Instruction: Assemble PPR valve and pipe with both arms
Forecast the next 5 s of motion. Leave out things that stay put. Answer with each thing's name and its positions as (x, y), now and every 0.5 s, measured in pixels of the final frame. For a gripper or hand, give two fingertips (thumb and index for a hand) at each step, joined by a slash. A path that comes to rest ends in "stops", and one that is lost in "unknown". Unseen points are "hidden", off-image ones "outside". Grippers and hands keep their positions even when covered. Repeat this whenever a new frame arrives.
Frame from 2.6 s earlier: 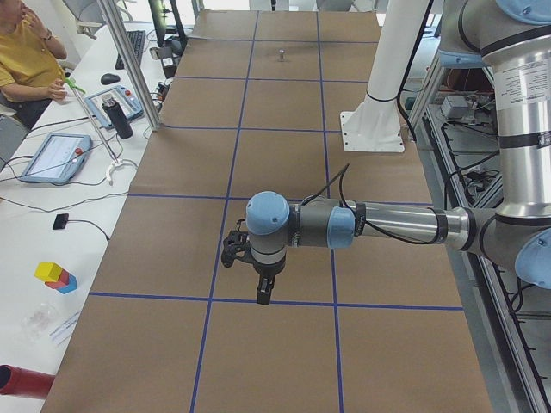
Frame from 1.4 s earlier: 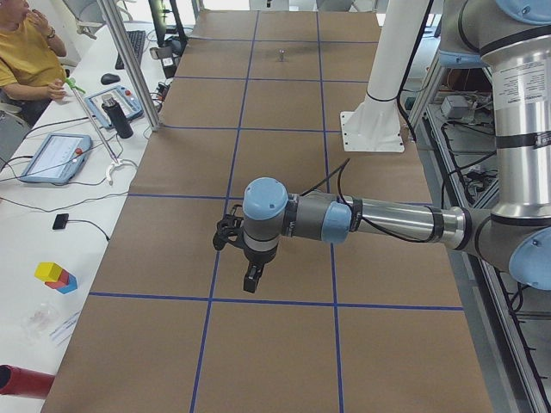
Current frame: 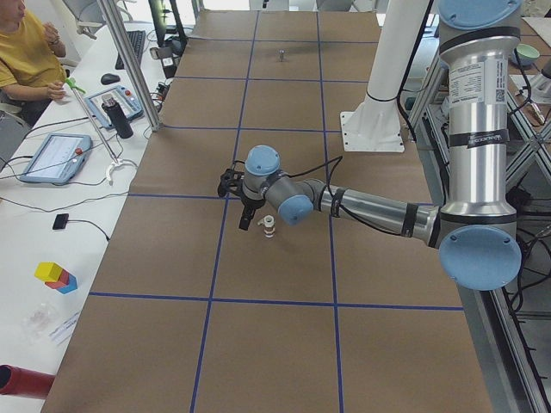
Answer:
white and brass PPR valve: (269, 226) (269, 226) (269, 226) (264, 212) (259, 198) (255, 180) (256, 143) (258, 122) stops
hand on the right: (47, 31)/(46, 24) (36, 26)/(32, 19) (25, 21)/(19, 15) (25, 20)/(20, 13) (24, 19)/(20, 11) (25, 19)/(21, 9) (28, 18)/(25, 8) (52, 30)/(53, 23) (84, 49)/(91, 46) outside outside
robot's left gripper: (244, 227)/(253, 204) (258, 229)/(266, 209) (264, 233)/(271, 214) (267, 232)/(271, 222) (265, 220)/(268, 211) (254, 180)/(256, 171) (258, 136)/(257, 129) (258, 124)/(257, 118) (260, 124)/(259, 118) (262, 125)/(260, 113) (255, 118)/(255, 105)

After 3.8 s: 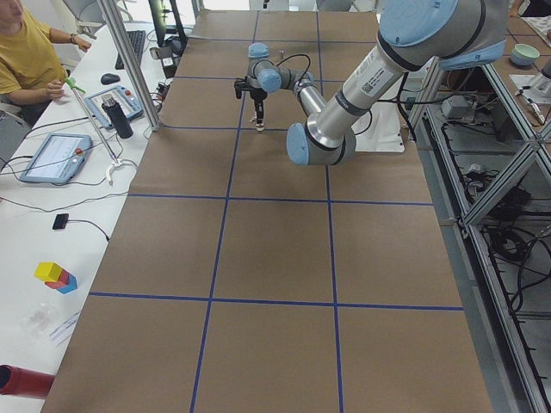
robot's left gripper: (260, 124)/(259, 118) (261, 125)/(260, 116) (257, 120)/(256, 107) (250, 125)/(253, 111) (229, 171)/(241, 156) (213, 267)/(230, 241) (226, 321)/(240, 287) (233, 326)/(246, 291) (240, 324)/(253, 290) stops
robot's right gripper: (265, 10)/(262, 2) (265, 10)/(262, 2) (266, 10)/(263, 2) (266, 11)/(263, 3) (268, 14)/(265, 7) (274, 24)/(272, 17) (284, 40)/(282, 33) (287, 49)/(285, 42) (282, 55)/(280, 49) stops

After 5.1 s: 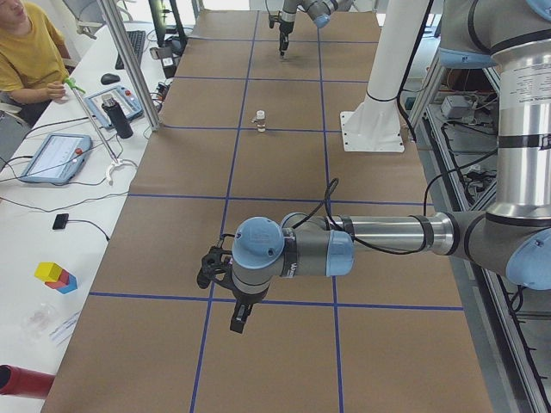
small metal pipe fitting: (282, 55) (279, 55) (277, 55) (272, 61) (266, 70) (262, 80) (260, 98) (260, 104) stops
hand on the left: (62, 83)/(65, 88) (58, 82)/(62, 89) (54, 82)/(59, 89) (40, 86)/(45, 93) (22, 91)/(27, 98) (8, 96)/(13, 102) (13, 100)/(18, 107) (18, 103)/(22, 110) (24, 106)/(27, 113) stops
robot's left gripper: (240, 323)/(252, 289) (240, 323)/(252, 289) (246, 325)/(254, 290) (253, 323)/(254, 288) (251, 313)/(253, 279) stops
robot's right gripper: (283, 56)/(281, 52) (282, 56)/(282, 54) (279, 55)/(278, 53) (270, 53)/(269, 51) (263, 62)/(264, 59) (261, 80)/(262, 78) (261, 97)/(262, 93) (260, 105)/(262, 101) stops

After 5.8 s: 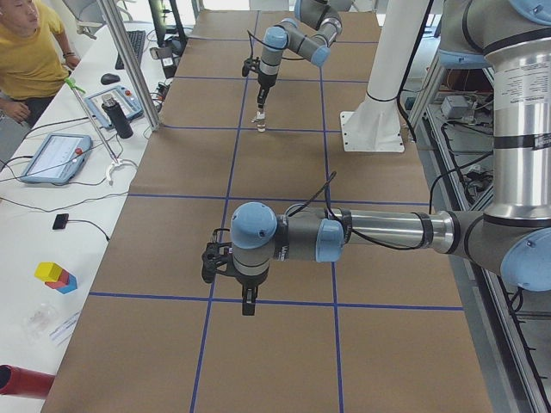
robot's left gripper: (249, 308)/(252, 275) (249, 308)/(252, 275) (248, 308)/(252, 275) (249, 308)/(252, 275) (254, 311)/(257, 278) (257, 314)/(259, 281) (260, 321)/(266, 288) (257, 324)/(264, 291) (249, 310)/(257, 279) (249, 307)/(257, 276) (248, 305)/(257, 274)
robot's right gripper: (261, 108)/(262, 105) (261, 109)/(262, 105) (260, 110)/(262, 104) (256, 109)/(261, 96) (237, 86)/(242, 74) (222, 48)/(224, 38) (233, 29)/(231, 20) (257, 22)/(254, 13) (273, 17)/(270, 8) (278, 16)/(277, 8) (279, 11)/(277, 3)

